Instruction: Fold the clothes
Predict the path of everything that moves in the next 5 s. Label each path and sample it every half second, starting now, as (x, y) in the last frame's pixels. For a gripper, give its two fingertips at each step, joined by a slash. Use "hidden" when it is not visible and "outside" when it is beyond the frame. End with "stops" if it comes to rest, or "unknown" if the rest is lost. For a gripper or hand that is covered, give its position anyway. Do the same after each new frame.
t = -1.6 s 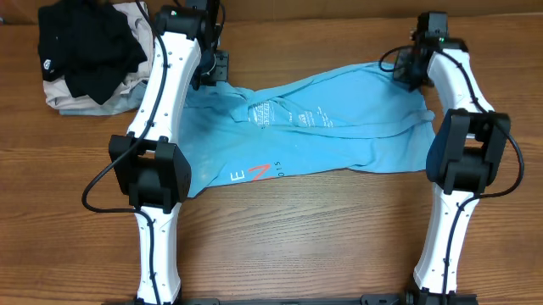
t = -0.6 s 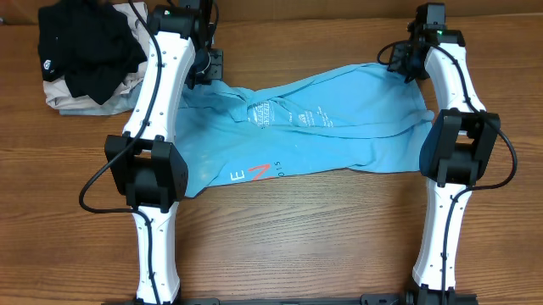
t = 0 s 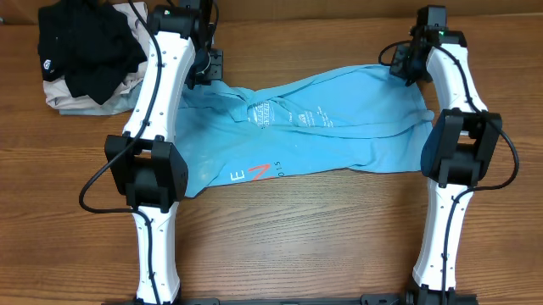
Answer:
light blue printed T-shirt: (301, 130) (301, 135) (300, 140) (300, 143) (302, 144) (301, 144) (312, 144) (326, 145) (339, 146) (327, 145) (321, 146)
robot's left gripper: (206, 81)/(206, 81) (198, 75)/(198, 75) (181, 88)/(181, 88) (190, 139)/(190, 139) (179, 141)/(179, 141) (165, 146)/(185, 144) (163, 118)/(202, 115) (163, 84)/(203, 81) (163, 75)/(203, 73) stops
robot's right gripper: (403, 72)/(403, 72) (422, 58)/(422, 58) (454, 86)/(455, 86) (438, 139)/(438, 139) (458, 160)/(458, 160) (450, 154)/(463, 162) (424, 154)/(437, 161) (471, 149)/(471, 149) (472, 136)/(473, 136) (375, 129)/(376, 129) (332, 135)/(362, 141)

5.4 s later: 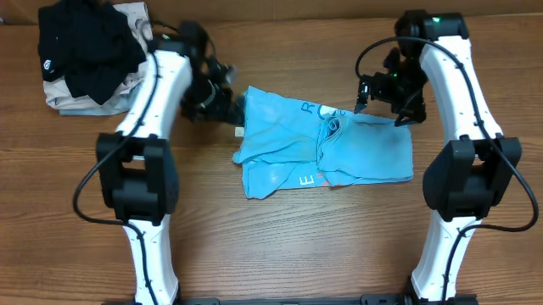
light blue printed T-shirt: (321, 146) (321, 146) (321, 146) (277, 145) (256, 140) (269, 143) (285, 148) (286, 146) (286, 146) (291, 150) (297, 154)
robot's left gripper: (208, 116)/(242, 119) (230, 139)/(260, 143) (260, 140)/(261, 140) (195, 132)/(195, 132) (196, 114)/(196, 114) (231, 114)/(231, 114) (297, 127)/(301, 130) (269, 90)/(309, 101) (123, 53)/(166, 39) (121, 54)/(163, 40) (125, 58)/(166, 45)
robot's right gripper: (355, 113)/(394, 124) (358, 111)/(397, 123) (367, 115)/(401, 127) (365, 140)/(365, 140) (325, 139)/(325, 139) (325, 150)/(325, 150) (327, 149)/(327, 149) (381, 78)/(392, 85) (258, 127)/(280, 123) (282, 147)/(282, 147) (314, 179)/(334, 179)

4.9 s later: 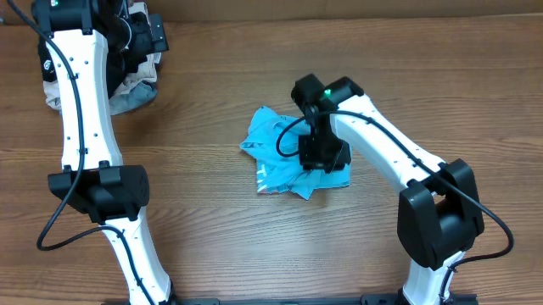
light blue printed T-shirt: (297, 153) (297, 154) (298, 155) (299, 154) (316, 139) (322, 138) (322, 138) (322, 141) (322, 147) (320, 148) (312, 142)
robot's left gripper: (123, 57)/(165, 44) (125, 57)/(166, 44) (124, 57)/(166, 45) (124, 57)/(166, 45) (122, 58)/(164, 46) (122, 58)/(164, 46) (122, 59)/(164, 47) (123, 63)/(165, 52) (123, 66)/(166, 56) (213, 72)/(252, 80) (292, 132)/(318, 154)
robot's right gripper: (311, 173)/(328, 173) (287, 131)/(308, 129) (255, 141)/(272, 137) (275, 130)/(276, 130) (344, 84)/(345, 84) (361, 107)/(388, 117) (314, 156)/(333, 157) (342, 173)/(342, 173) (335, 202)/(365, 208) (382, 124)/(420, 148) (398, 122)/(437, 145)

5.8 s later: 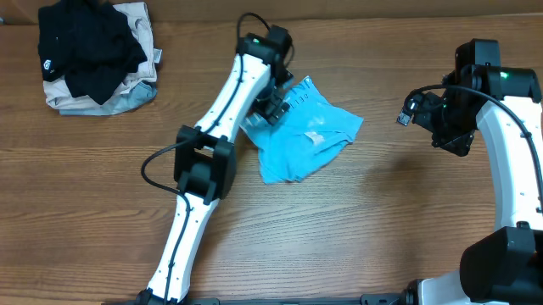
light blue printed T-shirt: (300, 131) (278, 116) (275, 114) (274, 114) (271, 108) (180, 78) (49, 54) (21, 50) (48, 48) (69, 40) (79, 36)
robot's left gripper: (242, 97)/(271, 117) (239, 70)/(269, 91) (287, 117)/(308, 145) (280, 126)/(289, 139) (280, 125)/(281, 126) (194, 37)/(196, 37) (25, 14)/(27, 14) outside (34, 17)/(36, 16) (104, 14)/(105, 13) (99, 25)/(139, 14)
robot's right gripper: (398, 122)/(437, 143) (399, 115)/(438, 136) (399, 115)/(438, 136) (399, 113)/(438, 134) (399, 112)/(438, 133) (400, 110)/(438, 131) (399, 110)/(437, 131) (399, 110)/(437, 131) (395, 113)/(432, 135) (394, 114)/(432, 135) (395, 109)/(432, 131)

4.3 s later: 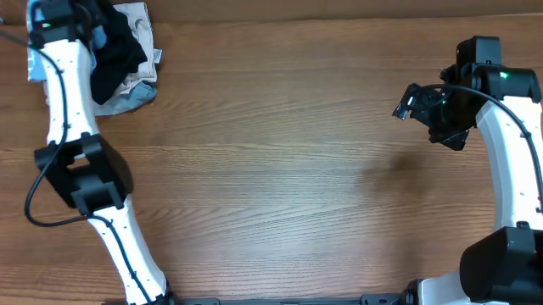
light blue printed T-shirt: (64, 42) (77, 36) (82, 36) stops
robot's left gripper: (77, 11)/(78, 10) (100, 18)/(138, 4) outside (62, 49)/(99, 37) (53, 41)/(95, 30) outside outside stops
robot's right gripper: (394, 114)/(432, 136) (395, 111)/(432, 132) (395, 109)/(432, 130) (394, 114)/(432, 135) (420, 83)/(465, 104) (497, 54)/outside (500, 52)/outside (438, 96)/(495, 95) (398, 163)/(443, 159) (404, 168)/(447, 172) (406, 168)/(448, 173)

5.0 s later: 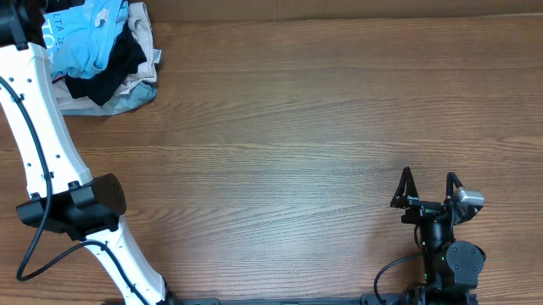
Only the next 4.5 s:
robot's left gripper: outside outside outside (158, 70)/(211, 80) (151, 108)/(202, 117) (143, 156)/(193, 165) (148, 171)/(195, 179) (153, 177)/(198, 184) stops

